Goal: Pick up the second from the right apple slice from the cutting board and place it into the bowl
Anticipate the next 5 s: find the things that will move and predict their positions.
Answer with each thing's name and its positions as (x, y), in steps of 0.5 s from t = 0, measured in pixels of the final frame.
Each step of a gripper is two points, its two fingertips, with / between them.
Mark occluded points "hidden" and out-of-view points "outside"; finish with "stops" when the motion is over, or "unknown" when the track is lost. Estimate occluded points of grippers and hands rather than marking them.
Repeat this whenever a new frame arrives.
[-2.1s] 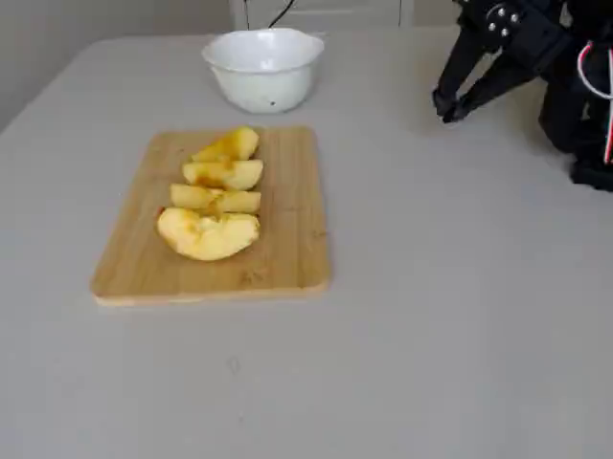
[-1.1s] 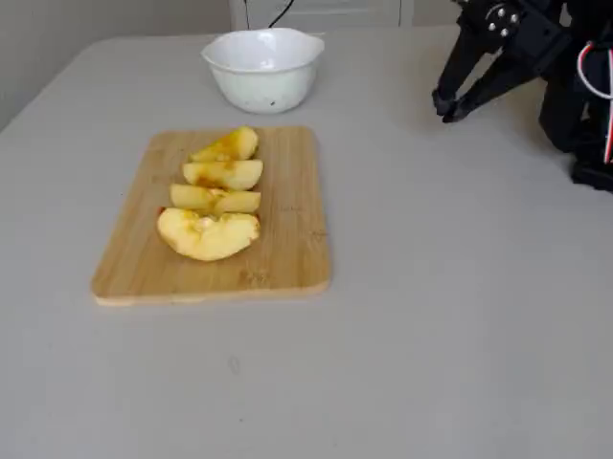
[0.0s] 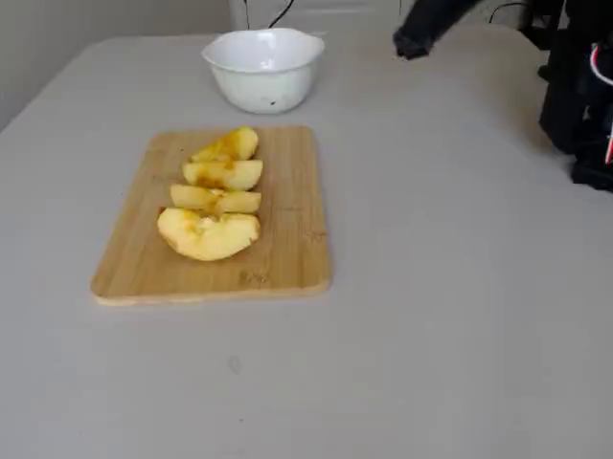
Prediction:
red-skinned apple slice: (223, 174) (223, 174) (223, 174) (227, 173) (230, 173) (234, 172) (239, 170) (200, 67) hidden hidden hidden
black robot gripper: (399, 54)/(407, 58) (256, 94)/(302, 80) (213, 148)/(264, 129) (215, 162)/(258, 141) (217, 175)/(251, 152) (219, 188)/(244, 164) (226, 186)/(248, 161) (173, 75)/(214, 59) outside outside outside

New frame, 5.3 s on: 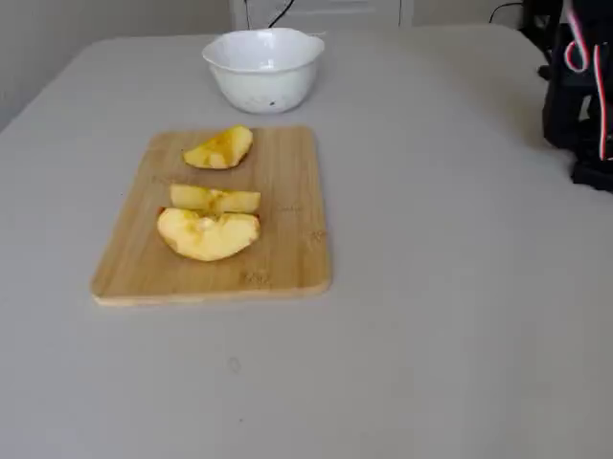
black robot gripper: outside outside outside (433, 77)/(438, 84) (433, 98)/(438, 105) (433, 111)/(439, 118) stops

